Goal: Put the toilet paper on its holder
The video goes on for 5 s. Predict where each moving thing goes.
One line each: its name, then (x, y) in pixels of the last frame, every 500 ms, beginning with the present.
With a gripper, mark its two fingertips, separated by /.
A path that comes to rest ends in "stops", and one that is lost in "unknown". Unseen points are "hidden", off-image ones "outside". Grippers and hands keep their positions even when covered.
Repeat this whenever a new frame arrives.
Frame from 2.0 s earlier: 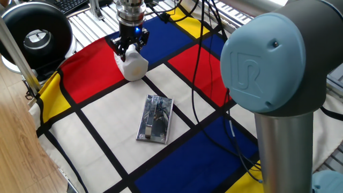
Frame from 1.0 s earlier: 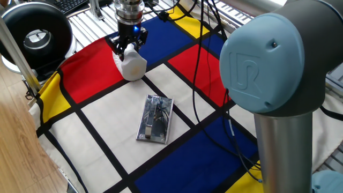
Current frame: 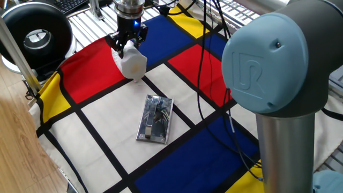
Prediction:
white toilet paper roll: (130, 61) (130, 61) (130, 61) (131, 62) (140, 68) (149, 70) (155, 74) (155, 74) (155, 74) (156, 77) (156, 86)
black robot gripper: (122, 58)/(137, 50) (122, 58)/(137, 50) (122, 58)/(137, 50) (123, 59)/(139, 52) (132, 64)/(148, 57) (139, 66)/(156, 61) (146, 70)/(163, 65) (146, 70)/(163, 64) (146, 70)/(163, 64) (146, 74)/(163, 68) (146, 83)/(163, 76)

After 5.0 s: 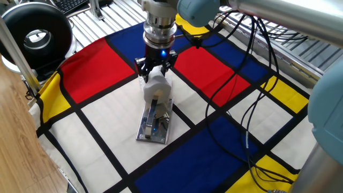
white toilet paper roll: (156, 86) (155, 86) (155, 86) (156, 86) (160, 88) stops
chrome toilet paper holder: (154, 119) (154, 119) (154, 119) (154, 119) (155, 122) (155, 122) (155, 122) (155, 122) (156, 124) stops
black robot gripper: (146, 83)/(163, 76) (145, 84)/(163, 77) (145, 84)/(163, 77) (147, 83)/(165, 77) (151, 85)/(169, 80) stops

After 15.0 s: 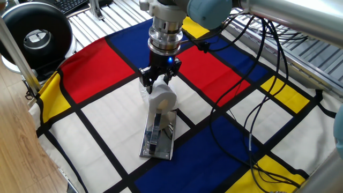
white toilet paper roll: (159, 95) (158, 93) (159, 91) (159, 91) (159, 91) (169, 94) (175, 95) (176, 95) (176, 96) (176, 96) (172, 96)
black robot gripper: (150, 94)/(167, 85) (150, 92)/(166, 83) (152, 88)/(166, 78) (152, 88)/(166, 78) (152, 88)/(166, 78) (163, 92)/(176, 81) (167, 93)/(182, 83) (168, 93)/(184, 83) (169, 94)/(183, 84) (169, 94)/(183, 84) (165, 94)/(179, 83)

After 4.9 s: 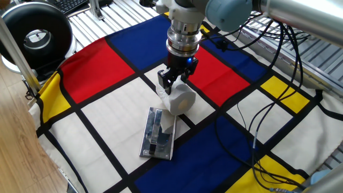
white toilet paper roll: (176, 96) (156, 95) (146, 94) (145, 94) (145, 94) (151, 88) stops
chrome toilet paper holder: (158, 133) (152, 136) stops
black robot gripper: (169, 94)/(183, 84) (148, 93)/(164, 83) (137, 91)/(154, 82) (136, 91)/(153, 81) (136, 91)/(153, 81) (143, 86)/(158, 75) (144, 84)/(158, 73) stops

